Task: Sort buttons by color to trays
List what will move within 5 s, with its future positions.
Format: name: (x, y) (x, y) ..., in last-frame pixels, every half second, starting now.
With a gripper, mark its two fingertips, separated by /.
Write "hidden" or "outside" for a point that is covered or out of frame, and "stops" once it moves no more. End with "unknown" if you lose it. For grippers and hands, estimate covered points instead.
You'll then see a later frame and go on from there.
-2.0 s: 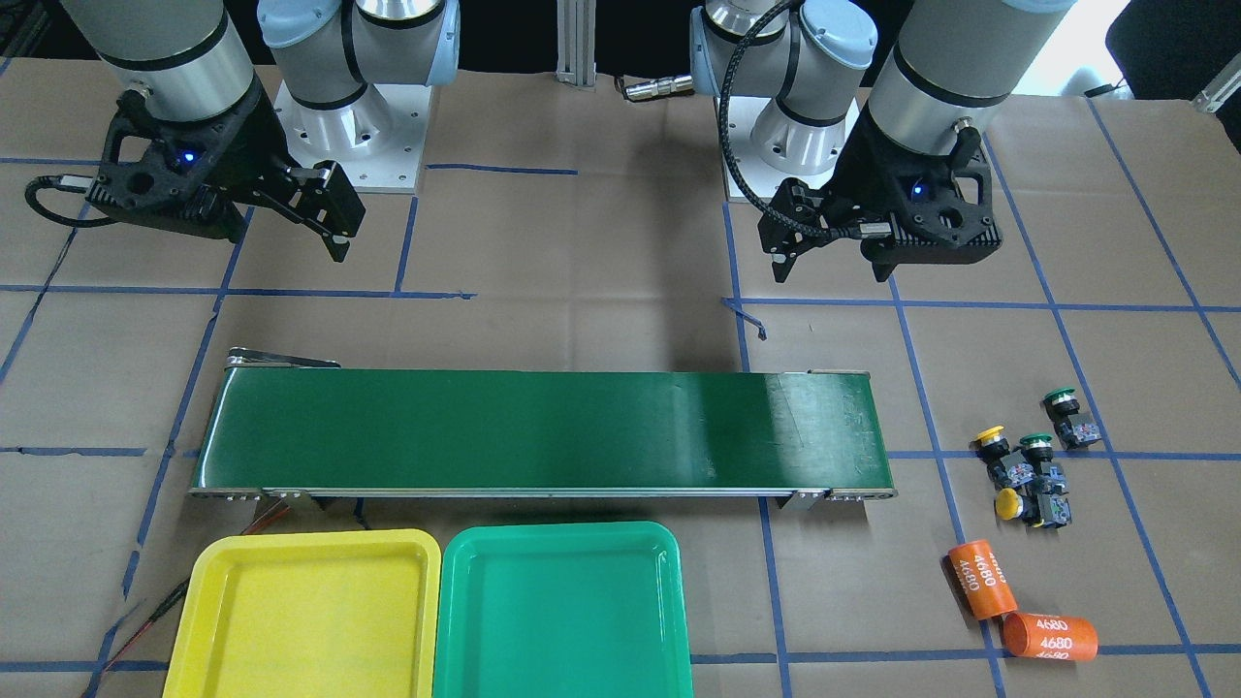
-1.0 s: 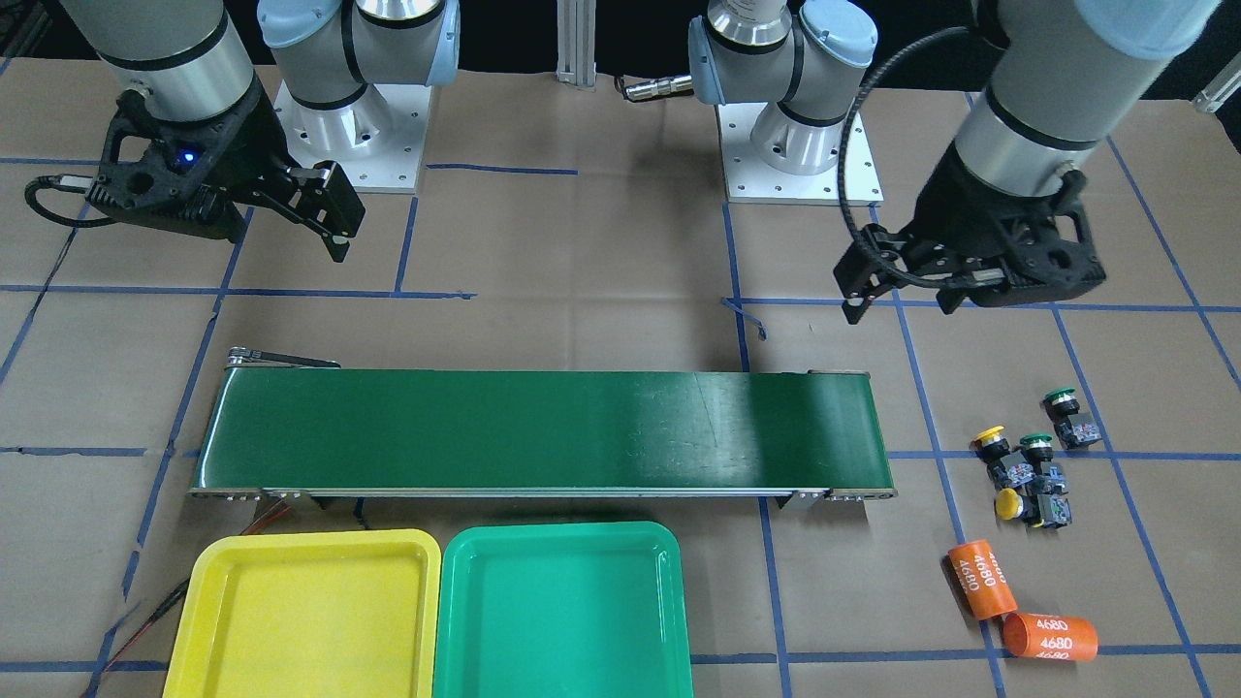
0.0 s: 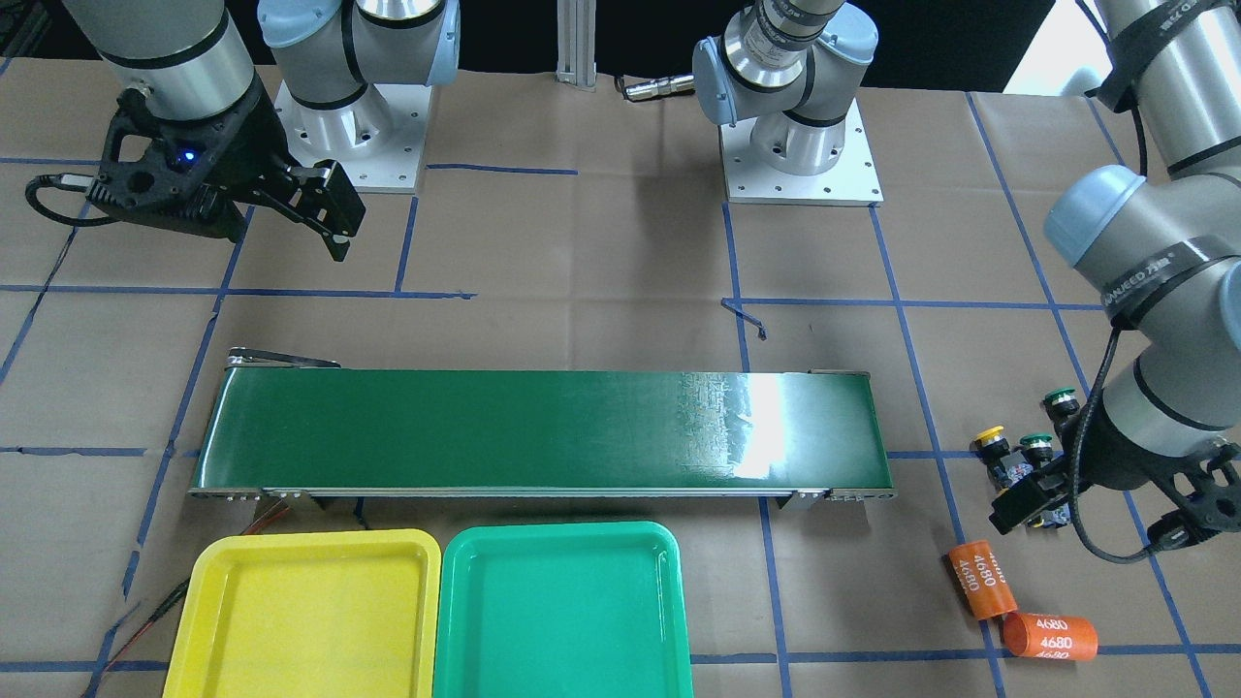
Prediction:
orange cylinder marked 4680: (981, 578) (983, 581) (985, 584) (986, 575) (983, 543) (954, 502) (871, 456) (806, 435) (755, 419) (716, 421) (694, 417)
robot's left gripper: (1061, 494)/(1000, 524) (1016, 528)/(954, 548) (998, 557)/(937, 573) (985, 570)/(946, 581) (986, 560)/(953, 573) (949, 480)/(924, 504) (839, 443)/(827, 476) (764, 422)/(758, 458) (742, 408)/(740, 444) (742, 398)/(737, 464) (831, 418)/(805, 477)
robot's right gripper: (340, 255)/(246, 238) (340, 255)/(246, 237) (340, 255)/(246, 237) (340, 255)/(246, 238) (340, 254)/(245, 237) (340, 254)/(245, 237) (339, 254)/(245, 237) (339, 255)/(245, 237) (339, 255)/(245, 237) (339, 254)/(246, 236) (365, 248)/(273, 234)

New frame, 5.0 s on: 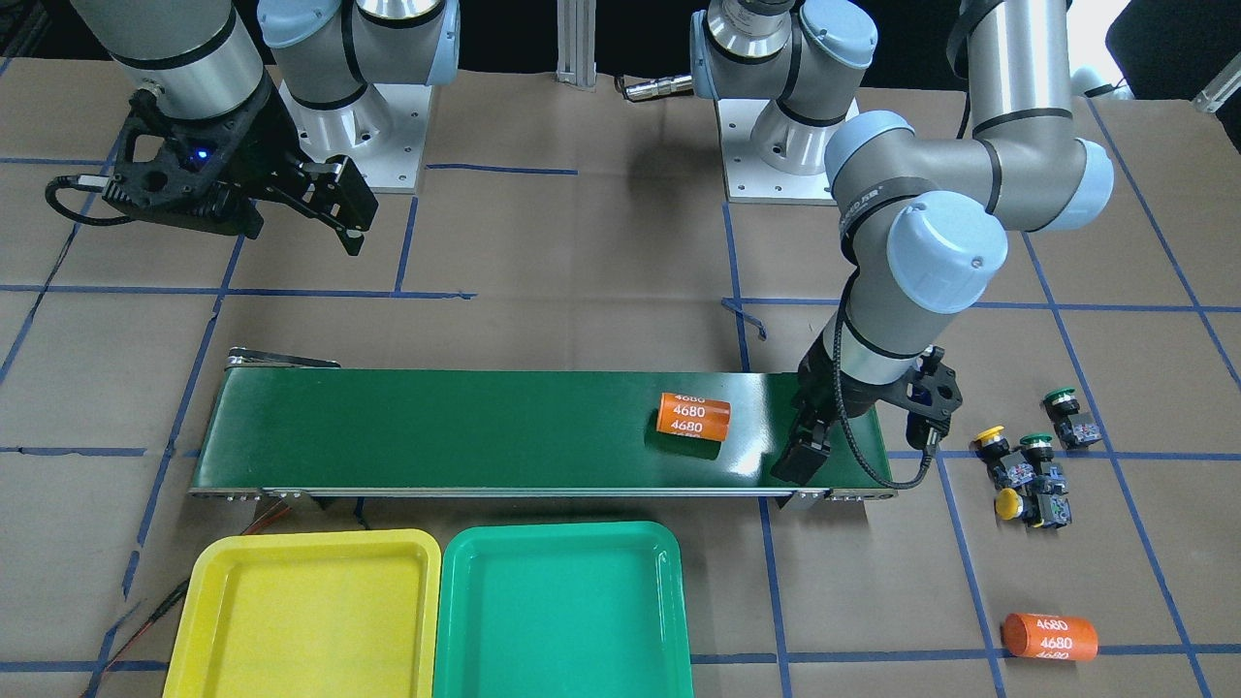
orange cylinder marked 4680: (692, 417) (640, 417) (591, 417) (549, 417) (507, 417) (464, 417) (422, 417) (379, 416) (337, 416) (294, 415) (240, 417)
green-capped push button: (1070, 417) hidden hidden hidden hidden (1071, 417) (1075, 415) (1053, 415) (1015, 416) (977, 417) (918, 417)
robot's left gripper: (839, 419)/(811, 477) (943, 437)/(895, 474) (1004, 444)/(941, 462) (1075, 425)/(1008, 437) (1126, 419)/(1060, 422) (1120, 422)/(1062, 422) (1098, 428)/(1052, 429) (1086, 429)/(1061, 430) (1078, 414)/(1054, 422) (1007, 419)/(987, 435) (902, 428)/(890, 453)
robot's right gripper: (366, 248)/(275, 235) (381, 243)/(288, 260) (367, 241)/(294, 294) (328, 252)/(281, 322) (334, 268)/(308, 343) (342, 271)/(325, 346) stops

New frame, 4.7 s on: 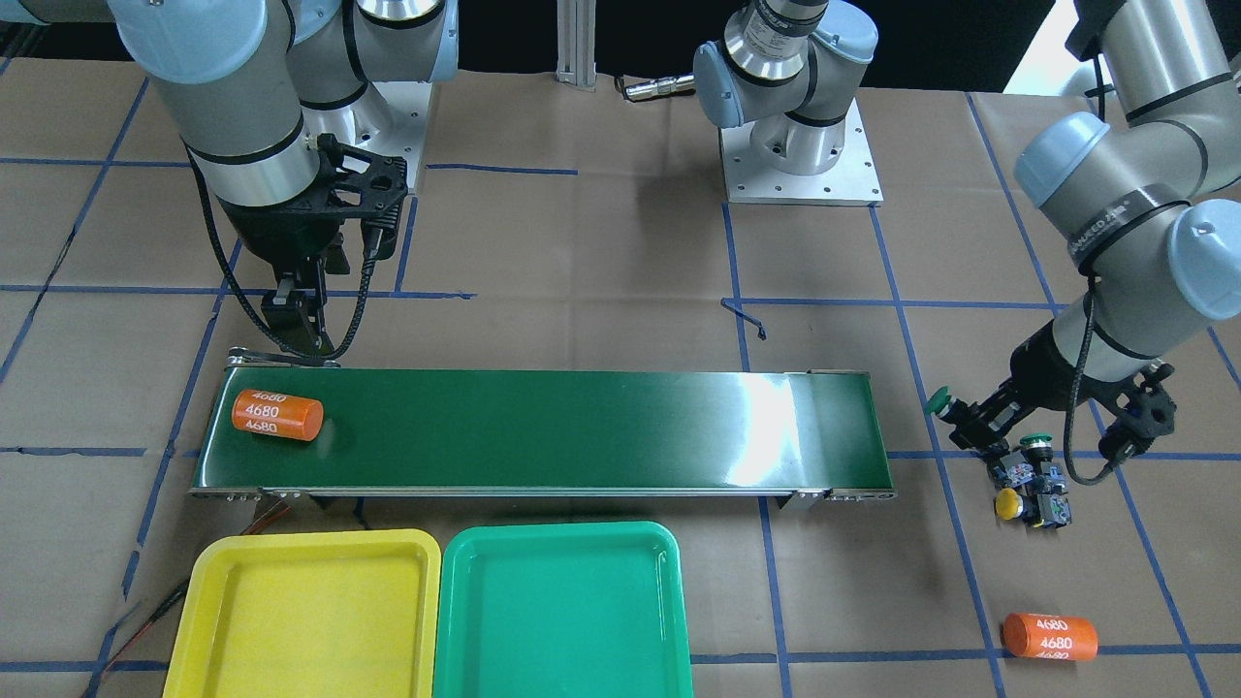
orange cylinder marked 4680: (277, 415) (214, 418) (150, 422) (130, 417) (134, 408) (142, 393) (149, 380) stops
green-capped push button: (962, 417) (888, 418) (813, 419) (777, 419) (760, 419) (714, 419) (657, 418) (615, 417) (575, 417) (535, 417) (495, 417)
robot's left gripper: (967, 424)/(950, 444) (862, 427)/(853, 455) (807, 417)/(802, 447) (793, 402)/(788, 438) (818, 392)/(797, 453) (918, 400)/(866, 443) (1008, 412)/(942, 435) (1035, 431)/(970, 450) (1034, 446)/(974, 465) (1023, 451)/(968, 468) (1020, 451)/(976, 464)
robot's right gripper: (341, 276)/(324, 351) (341, 277)/(324, 351) (342, 276)/(325, 350) (345, 276)/(329, 350) (353, 275)/(337, 350) (354, 276)/(338, 351) (360, 293)/(346, 369) (383, 313)/(373, 388) (449, 341)/(441, 414) (491, 364)/(485, 435) (492, 371)/(488, 440)

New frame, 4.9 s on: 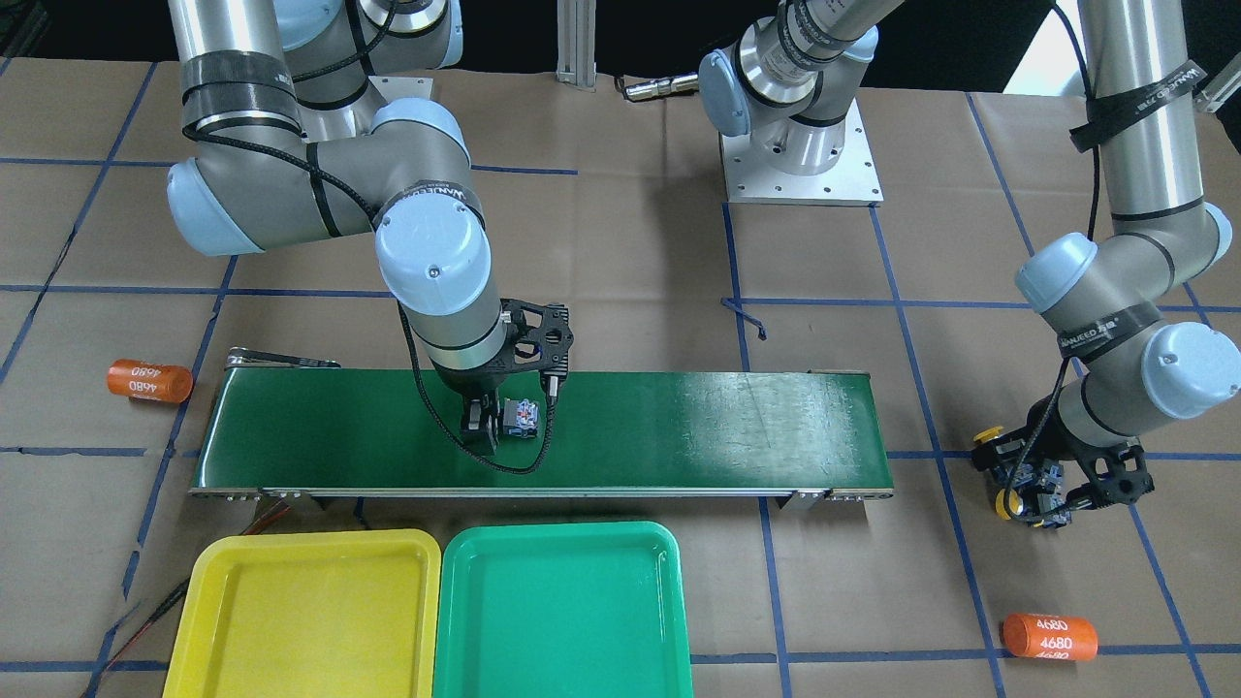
green-capped push button: (506, 417) (463, 416) (420, 415) (383, 428) (346, 442) (344, 469) (424, 526) (504, 583) (536, 606) stops
yellow-capped push button: (1002, 456) (1001, 448) (999, 440) (914, 435) (828, 430) (757, 427) (721, 427) (685, 428) (646, 429) (606, 429) (564, 429)
robot's left gripper: (1023, 450)/(974, 465) (1011, 455)/(986, 463) (1001, 439)/(979, 454) (914, 421)/(897, 442) (805, 410)/(794, 438) (761, 414)/(754, 444) (773, 400)/(759, 459) (871, 410)/(841, 468) (967, 416)/(922, 456) (1032, 418)/(970, 426) (1074, 455)/(1007, 434)
robot's right gripper: (494, 369)/(489, 439) (473, 375)/(469, 445) (422, 376)/(412, 444) (380, 379)/(372, 422) (331, 390)/(324, 416) (328, 469)/(320, 499) (419, 571)/(415, 603) (507, 575)/(506, 611) (500, 515)/(497, 600) (450, 404)/(443, 488) (419, 339)/(407, 417)

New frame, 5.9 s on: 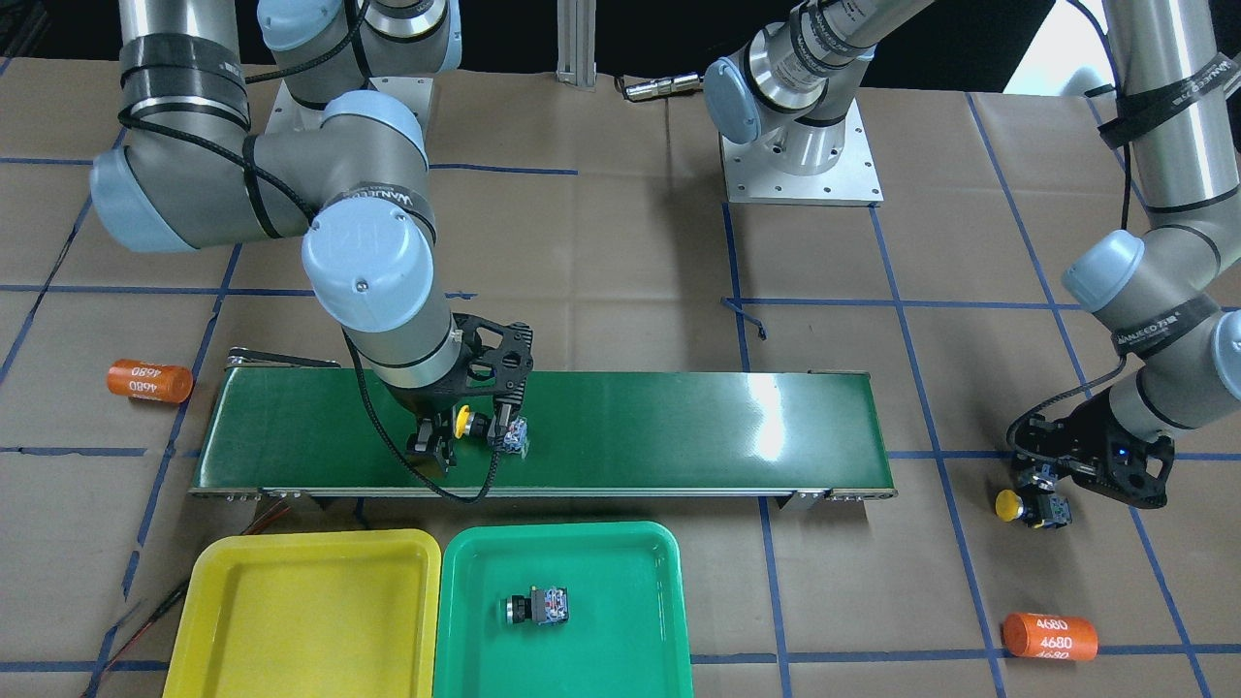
yellow-capped push button: (491, 429) (446, 429) (411, 428) (375, 439) (329, 477) (300, 515) (309, 552) (319, 588) (326, 615) stops
green-capped push button: (1039, 465) (1044, 441) (1021, 436) (962, 442) (858, 446) (776, 448) (746, 441) (716, 435) (685, 430) (651, 428) (617, 427)
robot's left gripper: (1049, 476)/(1010, 462) (1055, 455)/(1031, 452) (1016, 443)/(997, 452) (910, 452)/(897, 470) (812, 447)/(806, 470) (772, 443)/(769, 467) (756, 422)/(752, 446) (771, 395)/(758, 452) (843, 404)/(815, 462) (931, 412)/(888, 457) (1013, 408)/(963, 443)
robot's right gripper: (462, 382)/(447, 456) (462, 388)/(447, 458) (407, 394)/(390, 453) (358, 413)/(350, 438) (302, 435)/(292, 462) (278, 556)/(268, 588) (308, 592)/(299, 629) (313, 539)/(287, 628) (349, 410)/(320, 497) (396, 341)/(374, 420) (437, 343)/(421, 418)

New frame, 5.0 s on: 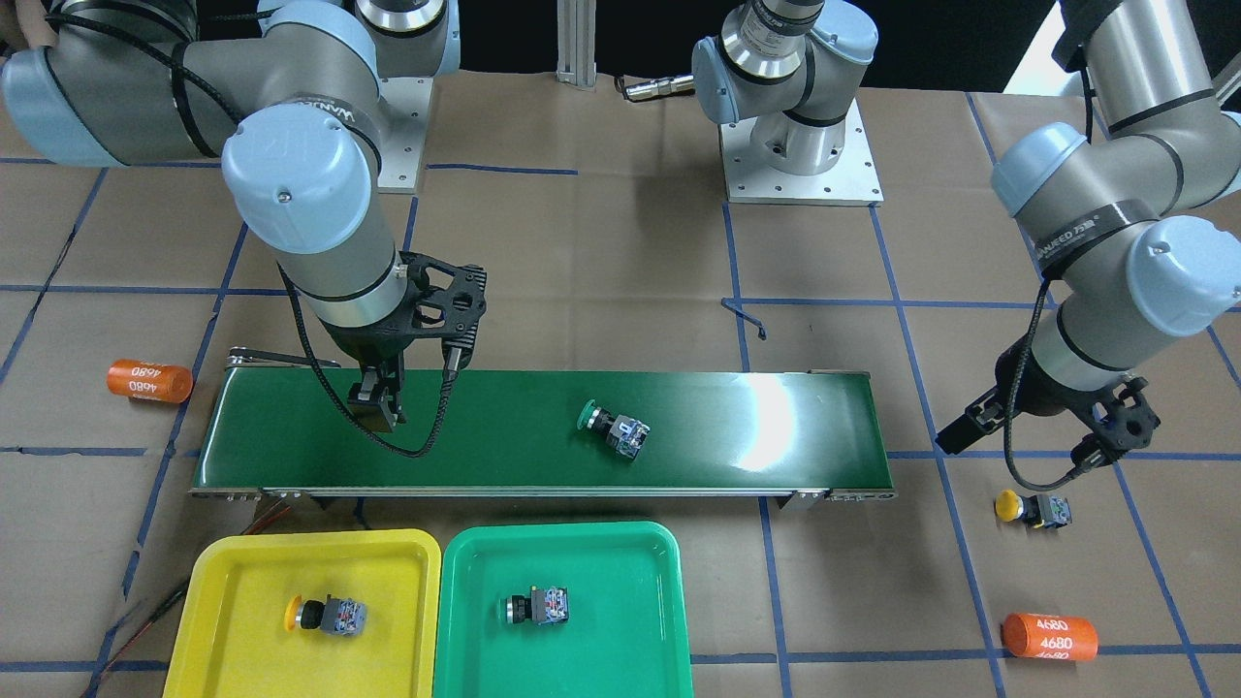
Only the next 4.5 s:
green-capped push button: (615, 427) (565, 427) (516, 427) (466, 426) (416, 424) (366, 423) (325, 448) (359, 510) (435, 585) (511, 660)
yellow-capped push button: (1034, 508) (1034, 508) (1034, 508) (1034, 508) (1034, 508) (1034, 508) (1035, 510) (984, 491) (901, 457) (818, 423)
robot's left gripper: (1018, 408)/(967, 442) (1054, 419)/(997, 440) (1087, 457)/(1020, 462) (1086, 483)/(1019, 452) (1079, 517)/(1030, 462) (1066, 540)/(1032, 482) (1051, 529)/(1035, 500) (1031, 521)/(1017, 490) (912, 503)/(902, 470) (830, 444)/(821, 413)
robot's right gripper: (443, 344)/(427, 419) (499, 358)/(479, 426) (533, 377)/(515, 443) (478, 391)/(460, 458) (430, 395)/(411, 454) (367, 415)/(358, 440) (304, 428)/(293, 455) (333, 544)/(323, 577) (439, 642)/(435, 678) (510, 631)/(507, 673)

